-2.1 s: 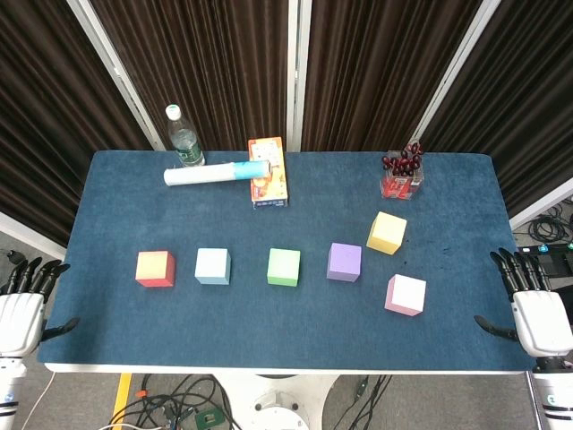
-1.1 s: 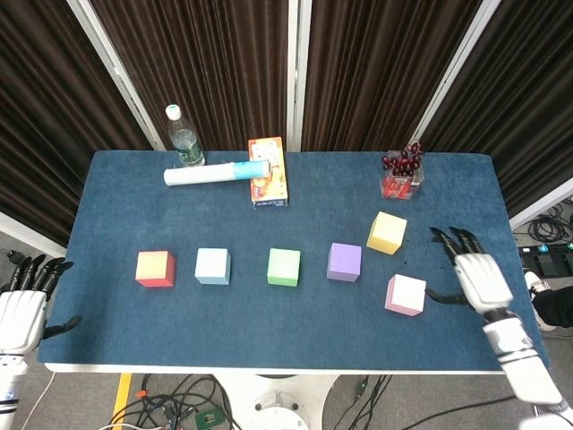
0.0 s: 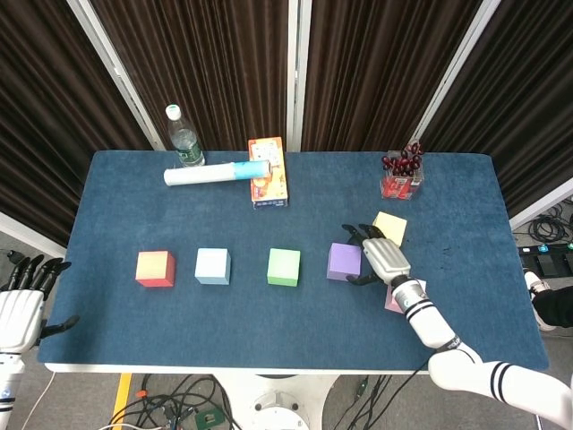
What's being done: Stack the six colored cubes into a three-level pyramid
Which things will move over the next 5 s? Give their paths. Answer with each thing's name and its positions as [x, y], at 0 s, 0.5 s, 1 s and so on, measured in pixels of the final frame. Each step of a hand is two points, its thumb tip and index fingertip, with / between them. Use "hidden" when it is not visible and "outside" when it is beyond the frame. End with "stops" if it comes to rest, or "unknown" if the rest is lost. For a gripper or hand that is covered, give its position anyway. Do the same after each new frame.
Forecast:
purple cube: [344, 262] [343, 263] [322, 266] [315, 267] stops
left robot hand: [78, 317]/[71, 262] [79, 316]/[72, 262] [77, 317]/[69, 263] [76, 318]/[68, 265] [75, 319]/[67, 265] [75, 319]/[67, 265] [76, 318]/[68, 265] [78, 317]/[71, 262] [118, 295]/[126, 239] [168, 287]/[185, 236] [193, 286]/[212, 238]
right robot hand: [346, 277]/[342, 226] [346, 277]/[339, 227] [325, 281]/[316, 230] [318, 281]/[308, 231] [315, 281]/[305, 232] [314, 281]/[304, 233] [314, 281]/[304, 233] [317, 285]/[307, 235] [391, 257]/[393, 198] [431, 254]/[442, 191] [439, 256]/[450, 195]

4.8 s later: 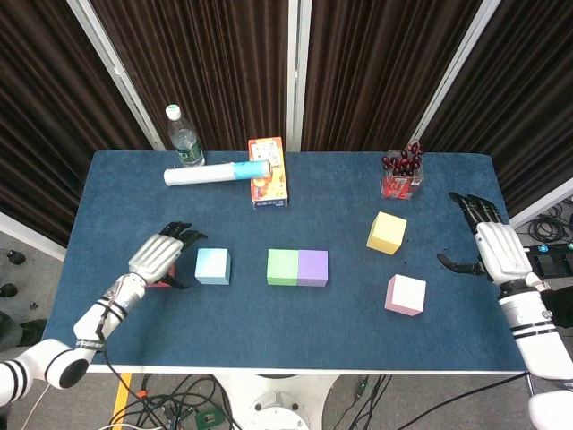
light blue cube: [213, 266] [213, 266] [215, 266] [234, 261] [247, 264] [251, 264] stops
left robot hand: [186, 287]/[207, 236] [204, 285]/[220, 239] [213, 282]/[226, 242] [232, 276]/[243, 237] [245, 279]/[257, 240] [249, 280]/[262, 240] [251, 280]/[263, 242] [252, 280]/[264, 243] [252, 281]/[266, 241] [252, 284]/[268, 243] [226, 275]/[245, 228]
right robot hand: [438, 255]/[449, 193] [440, 257]/[451, 196] [439, 258]/[451, 198] [442, 257]/[456, 197] [447, 258]/[461, 198] [449, 258]/[464, 198] [450, 258]/[465, 199] [450, 258]/[465, 199] [451, 257]/[466, 199] [452, 256]/[468, 199] [457, 256]/[475, 198]

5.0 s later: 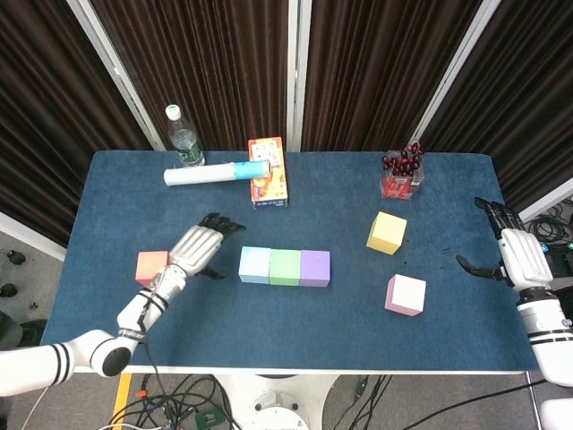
red cube: [155, 269] [155, 269] [155, 269] [157, 269] [191, 251] [235, 247] [259, 254] [265, 255] stops
left robot hand: [226, 275]/[245, 228] [167, 286]/[182, 240] [161, 288]/[174, 245] [159, 285]/[167, 249] [191, 268]/[200, 231] [232, 264]/[247, 225] [256, 269]/[272, 231] [263, 270]/[278, 231] [264, 271]/[282, 229] [266, 273]/[288, 227] [267, 275]/[293, 229]
right robot hand: [457, 256]/[475, 198] [457, 258]/[475, 200] [455, 261]/[473, 202] [452, 267]/[468, 208] [451, 268]/[466, 209] [454, 268]/[469, 209] [457, 268]/[472, 209] stops

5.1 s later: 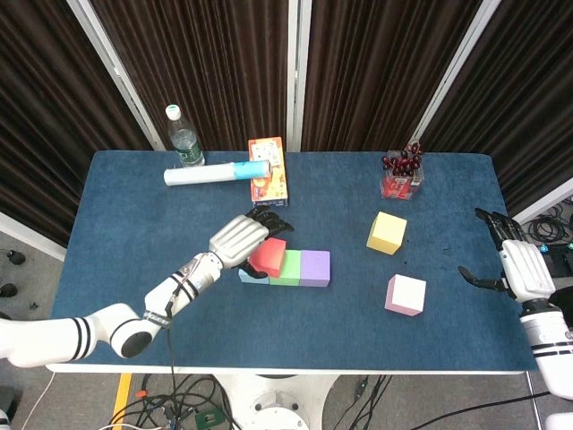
left robot hand: [267, 275]/[294, 229] [260, 275]/[286, 236] [262, 271]/[285, 236] [265, 272]/[283, 236] [268, 270]/[286, 234] [269, 272]/[286, 237] [269, 273]/[286, 238] [269, 271]/[290, 231] stops

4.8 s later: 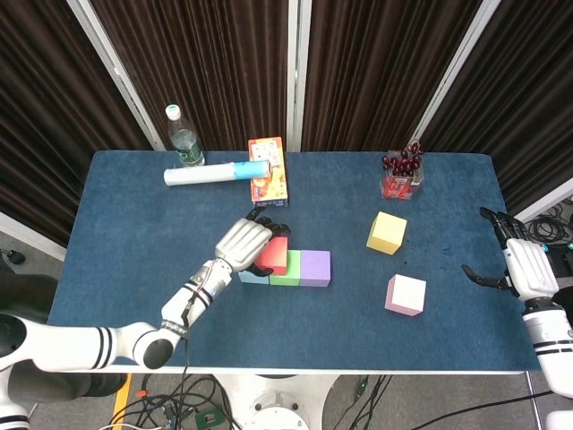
yellow cube: [387, 233] [387, 233] [387, 233] [387, 233] [387, 233] [387, 233] [387, 233] [383, 231] [374, 235] [367, 244] [363, 246]
left robot hand: [273, 270]/[290, 232] [271, 271]/[288, 233] [270, 272]/[289, 232] [270, 275]/[291, 229] [219, 252]/[229, 197] [159, 242]/[158, 187] [139, 248]/[133, 195] [133, 248]/[124, 194] [128, 248]/[119, 194] stops
right robot hand: [462, 265]/[480, 209] [462, 265]/[480, 209] [462, 265]/[480, 209] [463, 264]/[481, 208] [452, 274]/[460, 219] [425, 266]/[415, 213] [405, 257]/[381, 209] [395, 248]/[370, 210] [385, 244]/[366, 212] [382, 255]/[368, 213] [381, 260]/[371, 205]

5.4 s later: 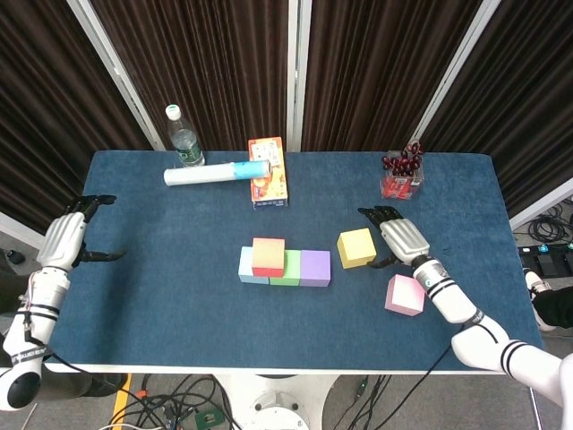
yellow cube: [356, 248] [356, 243] [346, 251] [316, 256] [305, 257] [303, 256] [303, 255] [303, 256] [302, 256] [304, 254] [308, 251]
left robot hand: [125, 252]/[116, 198] [123, 253]/[113, 198] [124, 252]/[114, 197] [123, 254]/[113, 199] [122, 254]/[112, 201] [122, 254]/[112, 201] [120, 254]/[110, 201] [118, 254]/[107, 201] stops
right robot hand: [367, 263]/[358, 210] [359, 255]/[352, 209] [351, 264]/[344, 212] [319, 270]/[311, 218] [307, 271]/[299, 219] [306, 271]/[296, 219] [323, 279]/[306, 219] [318, 278]/[294, 222] [310, 273]/[286, 221] [310, 269]/[290, 218] [312, 266]/[296, 216]

